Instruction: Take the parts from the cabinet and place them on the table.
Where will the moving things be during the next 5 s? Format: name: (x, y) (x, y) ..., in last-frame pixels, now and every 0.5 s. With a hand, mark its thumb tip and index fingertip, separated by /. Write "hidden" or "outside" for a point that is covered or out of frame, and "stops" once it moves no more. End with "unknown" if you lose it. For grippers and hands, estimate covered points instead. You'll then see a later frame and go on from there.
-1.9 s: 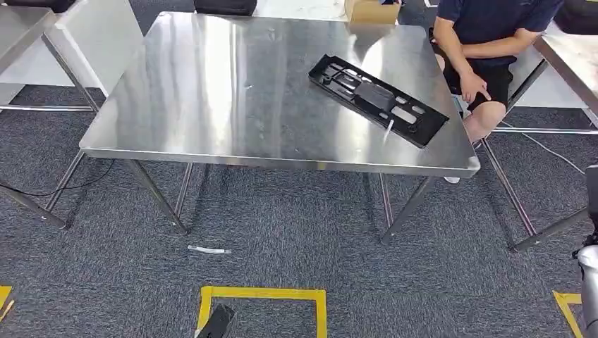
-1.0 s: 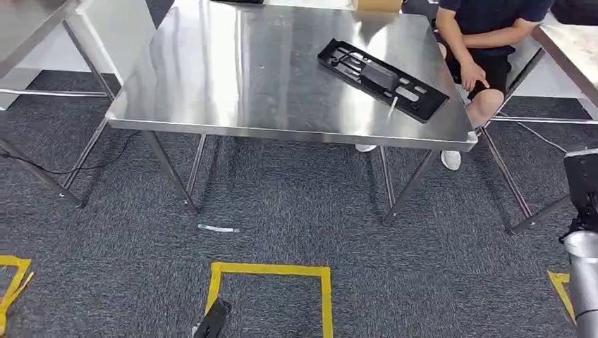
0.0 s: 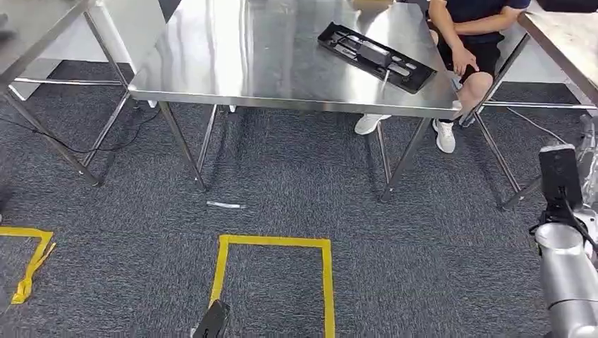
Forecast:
right robot hand: (555, 144)/(586, 117) (538, 143)/(568, 114) (522, 141)/(550, 112) (501, 173)/(524, 150) (480, 206)/(499, 188) outside outside outside outside outside outside

